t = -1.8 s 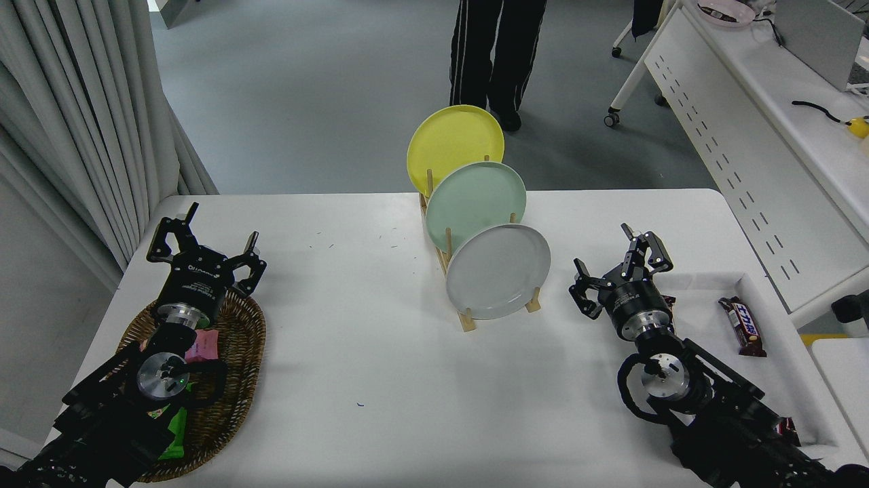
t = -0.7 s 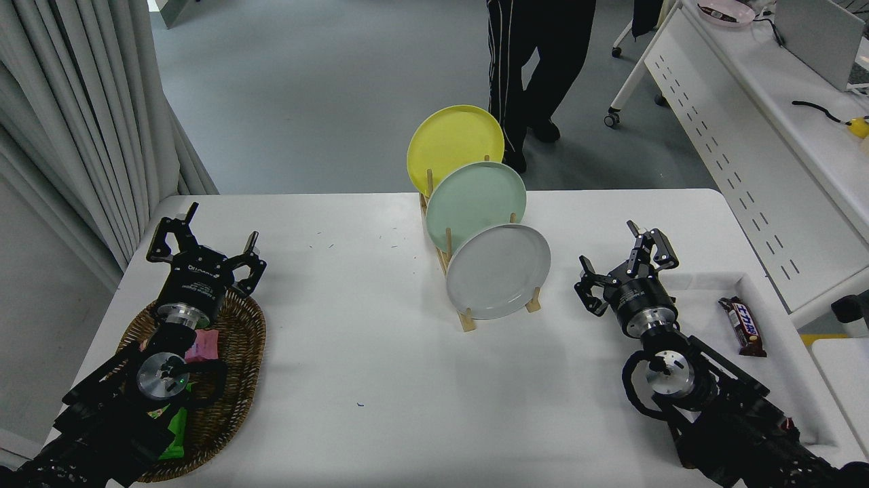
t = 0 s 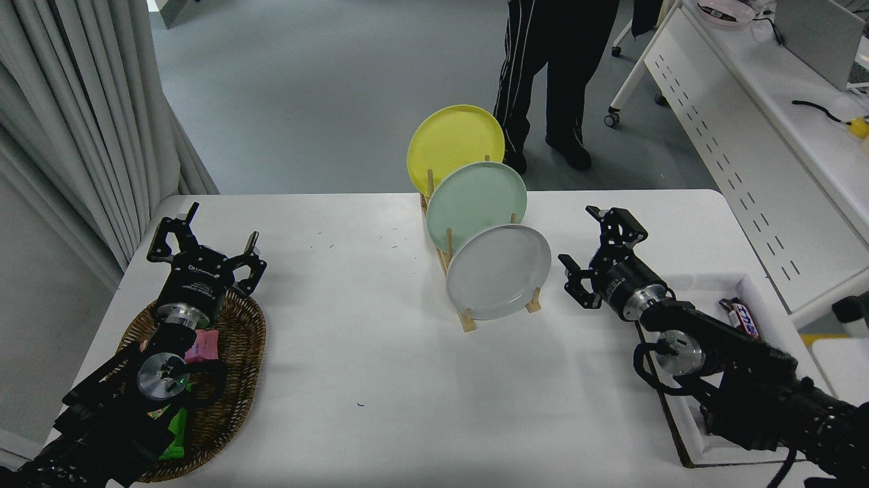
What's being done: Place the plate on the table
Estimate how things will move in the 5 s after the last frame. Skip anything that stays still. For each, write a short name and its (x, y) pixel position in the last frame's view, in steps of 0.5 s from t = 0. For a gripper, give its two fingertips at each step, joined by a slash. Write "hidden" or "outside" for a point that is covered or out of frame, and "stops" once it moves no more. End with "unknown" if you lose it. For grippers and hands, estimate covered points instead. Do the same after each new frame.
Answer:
robot's right gripper: (592, 206)/(567, 250) (563, 223)/(561, 272) (546, 223)/(547, 277) (543, 201)/(538, 257) (547, 192)/(539, 247) (528, 190)/(519, 244) (514, 193)/(507, 247) (512, 196)/(507, 246) (507, 191)/(504, 236) (501, 196)/(498, 232) (501, 199)/(498, 229)

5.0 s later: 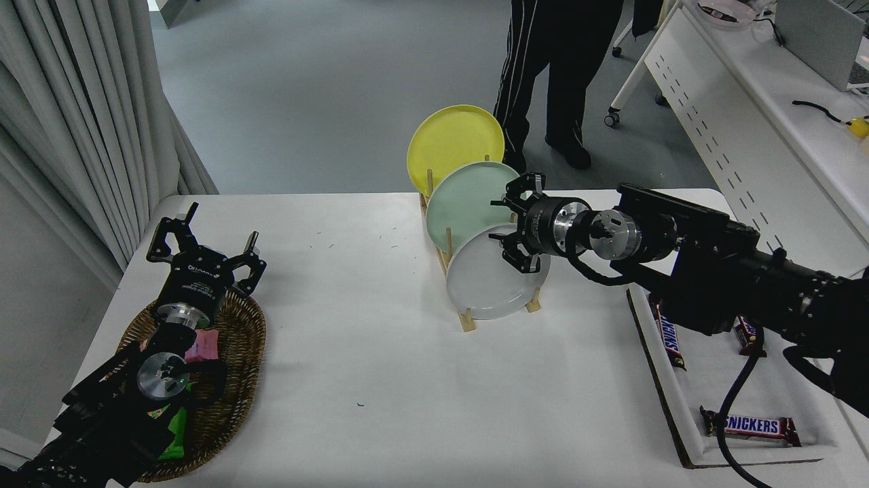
grey plate: (498, 271) (498, 271) (498, 271) (498, 271) (498, 271) (498, 271) (494, 271) (479, 254) (454, 233) (422, 261) (407, 343)
robot's right gripper: (501, 199)/(498, 229) (501, 203)/(499, 226) (500, 207)/(498, 230) (506, 210)/(505, 224) (505, 213)/(504, 224) (506, 216)/(505, 223) (505, 220)/(505, 220) (501, 201)/(501, 201) (478, 165)/(478, 165) (454, 206)/(454, 206) (443, 302)/(443, 302)

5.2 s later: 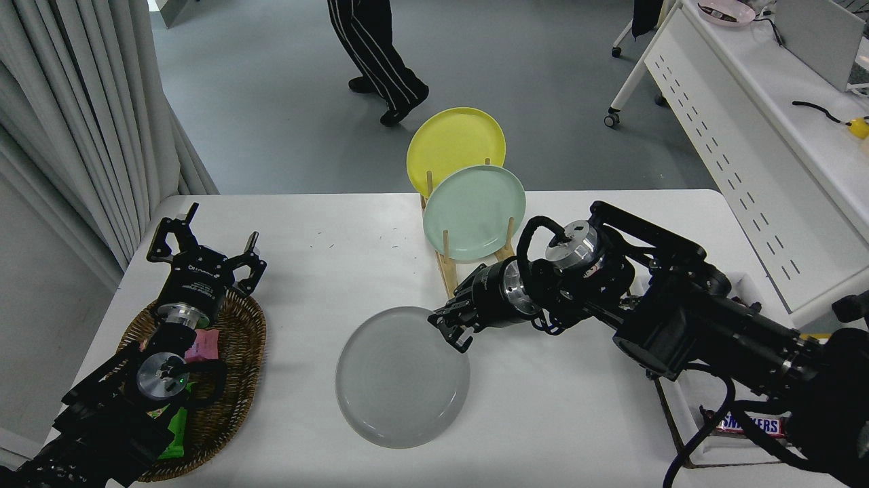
grey plate: (403, 377) (409, 402) (421, 414) (432, 417) (439, 418) (440, 419) stops
robot's right gripper: (440, 325)/(440, 325) (450, 354)/(450, 354) (461, 370)/(461, 370) (473, 373)/(473, 373) (478, 375)/(478, 375) (487, 365)/(472, 383) (492, 355)/(463, 390) (431, 316)/(410, 363) (424, 222)/(395, 273) (509, 168)/(467, 210) (563, 172)/(521, 212)

